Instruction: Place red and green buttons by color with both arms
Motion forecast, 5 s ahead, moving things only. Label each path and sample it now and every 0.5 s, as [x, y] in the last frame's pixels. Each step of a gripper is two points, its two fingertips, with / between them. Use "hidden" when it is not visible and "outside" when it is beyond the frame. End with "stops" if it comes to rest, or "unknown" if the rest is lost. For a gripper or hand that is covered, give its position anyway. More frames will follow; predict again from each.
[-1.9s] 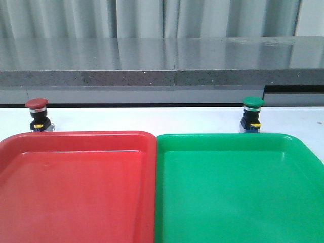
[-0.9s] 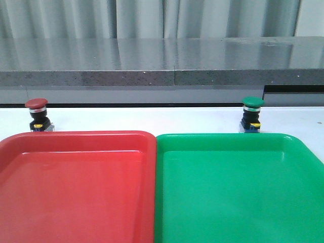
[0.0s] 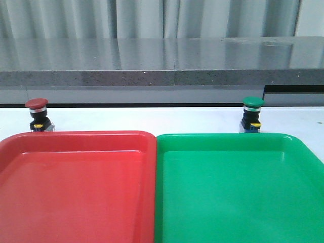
red push button: [39, 116] [39, 116] [39, 116] [39, 116] [39, 116] [39, 116] [39, 116] [39, 112] [38, 101] [40, 79] [59, 114]
robot's left gripper: outside outside outside [6, 73]/[44, 68] [46, 105]/[79, 102] [56, 118]/[86, 116] [59, 130]/[89, 128] [65, 133]/[84, 132] [65, 116]/[80, 114] [68, 93]/[84, 89] [89, 128]/[106, 124]

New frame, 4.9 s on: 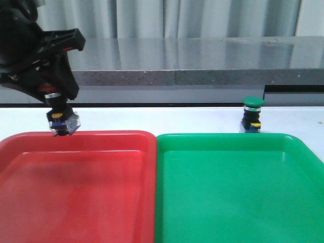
red push button: [59, 110] [56, 130] [58, 148] stops
robot's left gripper: [86, 125]/[104, 121] [84, 143]/[102, 139] [86, 160]/[103, 157] [84, 162]/[106, 158] [80, 155]/[110, 149] [45, 69]/[75, 62] outside/[15, 19] outside outside outside outside

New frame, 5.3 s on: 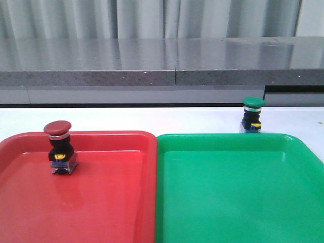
robot's right gripper: outside outside outside outside outside outside outside outside outside [311, 41]/outside [257, 76]/[293, 78]

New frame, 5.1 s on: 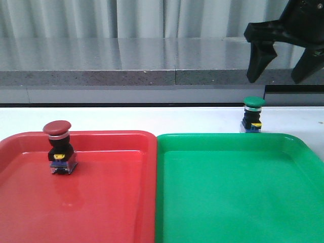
green push button: [252, 115] [252, 115] [252, 116] [262, 97] [277, 68] [284, 91] [270, 113] [252, 134] [250, 143] stops
robot's right gripper: [253, 82]/[287, 84] [235, 103]/[266, 104] [241, 115]/[258, 116] [240, 96]/[257, 96] [259, 64]/[280, 65] [270, 89]/[294, 92] [258, 107]/[281, 110] [236, 129]/[258, 131] [235, 137]/[257, 139] stops

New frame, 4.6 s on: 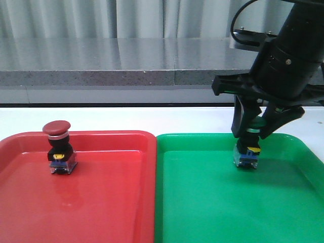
robot's right gripper: [234, 136]/[256, 138] [234, 136]/[256, 138] [228, 135]/[261, 138] [227, 112]/[261, 116] [257, 17]/[293, 20] outside outside outside outside outside outside

